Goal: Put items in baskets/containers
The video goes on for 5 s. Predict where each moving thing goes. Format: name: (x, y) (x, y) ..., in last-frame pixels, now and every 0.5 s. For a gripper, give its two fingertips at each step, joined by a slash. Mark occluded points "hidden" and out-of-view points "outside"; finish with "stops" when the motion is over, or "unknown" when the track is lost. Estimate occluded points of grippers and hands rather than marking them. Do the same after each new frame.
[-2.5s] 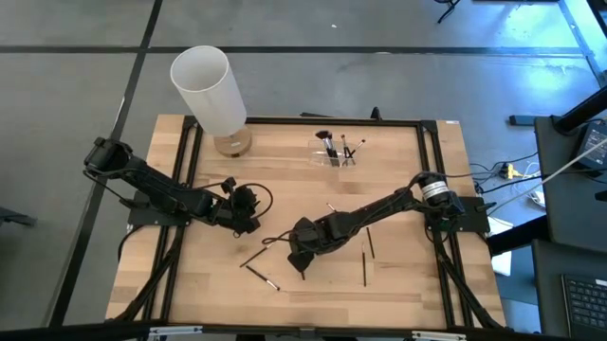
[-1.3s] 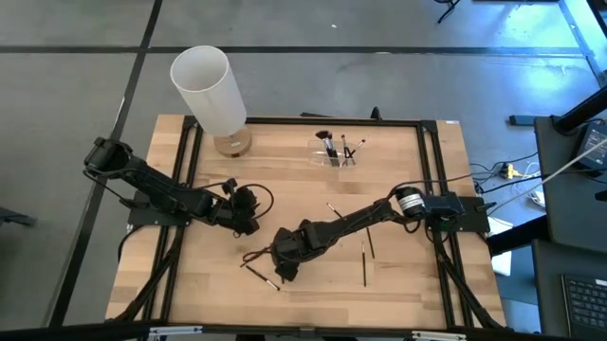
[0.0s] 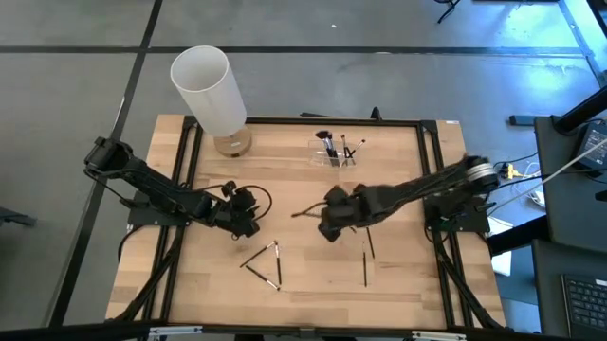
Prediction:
robot's left gripper: (257, 201)/(260, 206) (256, 190)/(260, 194) (260, 198)/(264, 201) (284, 221)/(288, 224) (284, 239)/(289, 241) (273, 246)/(284, 249) (271, 250)/(279, 252) (273, 251)/(276, 251) (284, 236)/(287, 237) (301, 223)/(304, 225) (292, 250)/(297, 255)
robot's right gripper: (332, 213)/(336, 209) (333, 157)/(337, 154) (349, 130)/(353, 129) (364, 139)/(367, 136) (380, 154)/(382, 151) (381, 157)/(383, 153) (381, 153)/(384, 150) (382, 149)/(384, 145) (379, 147)/(381, 144) (394, 152)/(395, 148) (392, 150)/(393, 147)

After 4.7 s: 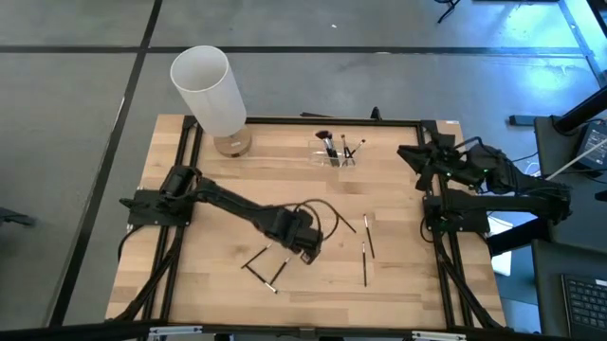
thin black makeup brush: (282, 268) (282, 267) (282, 264) (282, 264) (283, 263) (283, 263) (282, 263) (282, 261) (287, 254) (298, 236) hidden
robot's left gripper: (297, 240)/(299, 242) (289, 253)/(296, 259) (287, 255)/(292, 260) (282, 249)/(288, 255) (287, 250)/(293, 256) (286, 250)/(292, 255) (287, 252)/(289, 255) (288, 252)/(289, 253) (289, 250)/(290, 251) (306, 232)/(307, 233) (353, 153)/(354, 154)

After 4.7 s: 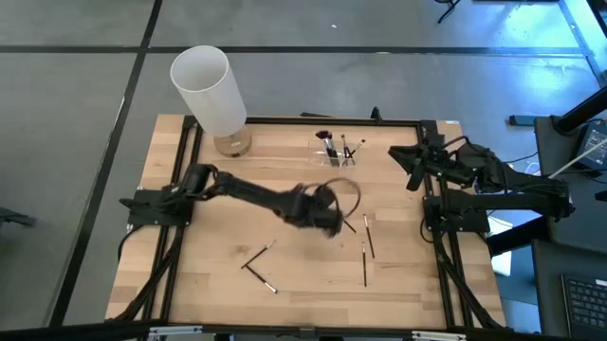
thin black makeup brush: (310, 214) hidden hidden hidden hidden (352, 154) stops
robot's left gripper: (322, 204)/(323, 205) (359, 129)/(361, 130) (359, 126)/(361, 127) (356, 131)/(359, 134) (355, 132)/(362, 137) (351, 177)/(354, 184) (343, 202)/(343, 210) (338, 207)/(336, 214) (334, 208)/(334, 210) (333, 208)/(332, 209) (329, 177)/(328, 178)
robot's right gripper: (388, 151)/(389, 148) (405, 149)/(406, 145) (404, 149)/(406, 146) (404, 149)/(406, 146) (404, 150)/(406, 146) (404, 150)/(405, 146) (399, 150)/(401, 146) stops

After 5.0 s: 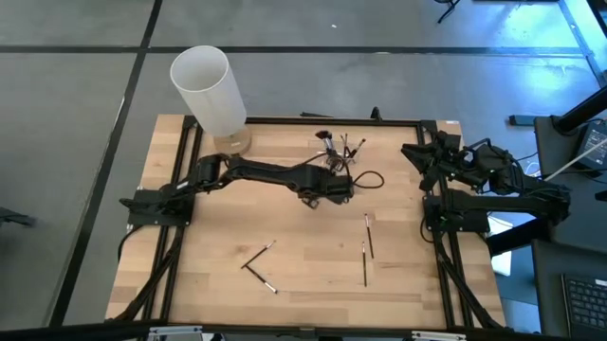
thin black makeup brush: hidden (329, 152) (312, 141) (313, 145) stops
robot's left gripper: (329, 177)/(328, 178) (322, 143)/(321, 143) (300, 132)/(299, 133) (301, 132)/(298, 134) (323, 134)/(317, 137) (370, 198)/(366, 201) (365, 200)/(363, 203) (330, 170)/(332, 173) (291, 182)/(293, 185) (279, 174)/(282, 176) (286, 185)/(288, 187)
robot's right gripper: (397, 150)/(399, 146) (397, 150)/(399, 146) (397, 150)/(399, 146) (397, 150)/(399, 146) (398, 148)/(400, 145) (397, 153)/(398, 149) (395, 162)/(395, 157) (384, 159)/(386, 156) (371, 196)/(375, 194) (365, 223)/(368, 221) (365, 226)/(369, 225)

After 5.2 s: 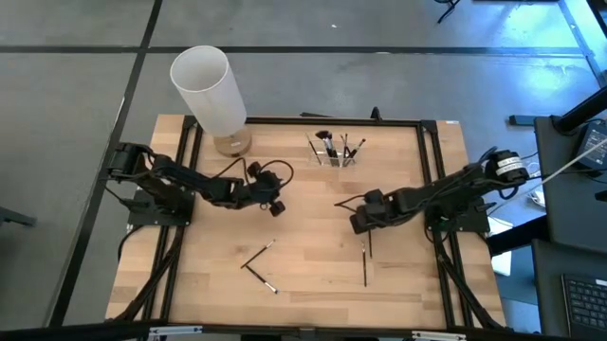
thin black makeup brush: (369, 235) (375, 234) (319, 188) (303, 164) stops
robot's left gripper: (283, 181)/(285, 184) (278, 182)/(280, 185) (277, 183)/(279, 186) (270, 181)/(272, 184) (268, 179)/(270, 182) (268, 175)/(269, 178) (257, 173)/(259, 175) (259, 178)/(261, 181) (260, 180)/(261, 183) (259, 185)/(261, 188) (256, 196)/(258, 199)
robot's right gripper: (366, 227)/(370, 226) (365, 223)/(366, 222) (324, 168)/(324, 168) (308, 144)/(308, 144) (316, 182)/(317, 181) (290, 172)/(292, 170) (283, 150)/(285, 147) (291, 139)/(291, 136) (295, 155)/(294, 152) (290, 171)/(291, 168) (302, 175)/(304, 173)

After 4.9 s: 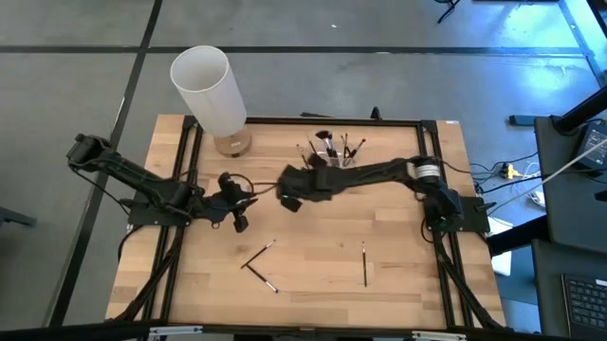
thin black makeup brush: (304, 162) (304, 162) (304, 162) (304, 162) (304, 162) (304, 167) (307, 178) (312, 189) (318, 199) stops
robot's right gripper: (295, 175)/(297, 172) (305, 173)/(307, 171) (307, 172)/(310, 170) (309, 176)/(314, 174) (307, 174)/(314, 170) (311, 178)/(313, 177) (323, 207)/(323, 207) (325, 212)/(328, 208) (311, 190)/(316, 185) (308, 194)/(312, 189) (308, 196)/(311, 192)

